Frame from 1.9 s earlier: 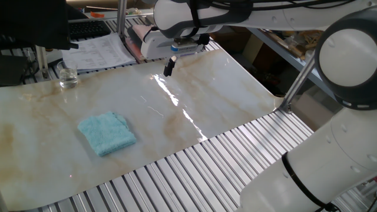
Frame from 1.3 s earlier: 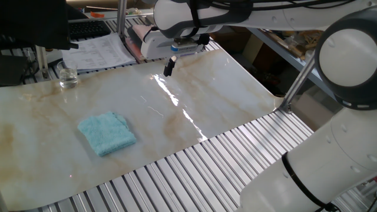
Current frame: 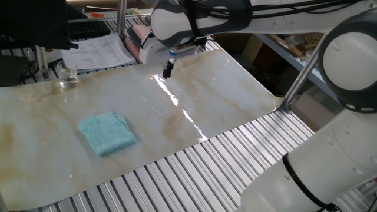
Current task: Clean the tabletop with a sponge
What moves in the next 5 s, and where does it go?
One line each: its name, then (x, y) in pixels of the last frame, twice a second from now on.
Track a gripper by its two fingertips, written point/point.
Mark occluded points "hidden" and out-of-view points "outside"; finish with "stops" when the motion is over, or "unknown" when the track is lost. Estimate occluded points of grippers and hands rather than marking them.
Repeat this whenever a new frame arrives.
gripper: (167, 77)/(167, 77) (166, 77)/(166, 77) (166, 79)/(166, 79) (166, 80)/(166, 80) (165, 82)/(165, 82) (163, 86)/(163, 86) (162, 88)/(162, 88) (161, 90)/(161, 90) (161, 91)/(161, 91) (159, 96)/(159, 96) (159, 96)/(159, 96)

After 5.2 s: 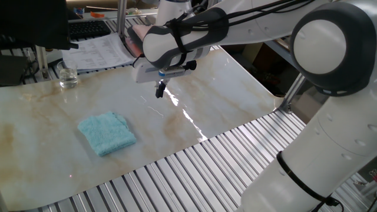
gripper: (159, 97)/(159, 97) (159, 97)/(159, 97) (159, 97)/(159, 97) (160, 97)/(160, 97) (160, 97)/(160, 97) (146, 102)/(146, 102) (136, 110)/(136, 110) (136, 110)/(136, 110) (133, 111)/(133, 111) (120, 118)/(120, 118) (116, 123)/(116, 123)

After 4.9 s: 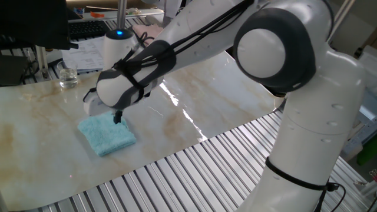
gripper: (118, 121)/(118, 121) (117, 124)/(117, 124) (117, 124)/(117, 124) (116, 125)/(116, 125) (109, 129)/(109, 129) stops

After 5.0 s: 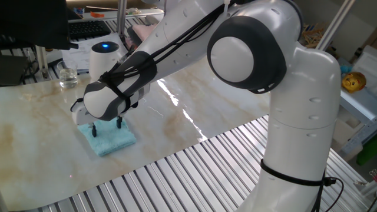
gripper: (107, 131)/(107, 131) (111, 129)/(103, 133) (118, 128)/(96, 137) (117, 129)/(95, 137) (118, 129)/(95, 137) (117, 130)/(95, 138) (117, 129)/(95, 138) (117, 129)/(95, 138) (117, 129)/(95, 138) (117, 129)/(95, 138) (108, 133)/(106, 134)

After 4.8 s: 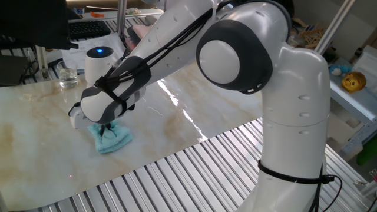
light blue cleaning cloth: (110, 136) (115, 129) (122, 124) (134, 121) (149, 118) (154, 118) (159, 117) (162, 115) (162, 111) (167, 100) (169, 102)
gripper: (117, 129)/(95, 138) (110, 132)/(108, 133) (118, 122)/(116, 123) (131, 118)/(129, 119) (146, 115)/(144, 115) (160, 113)/(159, 114) (162, 114)/(160, 114) (160, 115)/(158, 115) (161, 110)/(159, 110) (165, 98)/(163, 98) (169, 100)/(167, 100)

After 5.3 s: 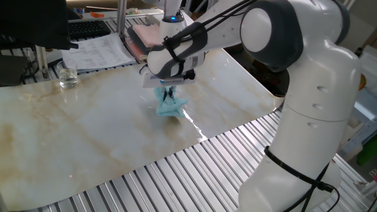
light blue cleaning cloth: (170, 103) (168, 109) (166, 113) (162, 114) (159, 112) (156, 110) (153, 108) (151, 106) (148, 105) stops
gripper: (168, 101)/(166, 102) (166, 108)/(165, 108) (163, 113)/(161, 113) (159, 114)/(158, 114) (155, 112)/(153, 112) (154, 109)/(152, 109) (150, 108)/(148, 108) (147, 105)/(145, 105) (145, 105)/(144, 105) (142, 106)/(140, 106) (147, 104)/(146, 104)

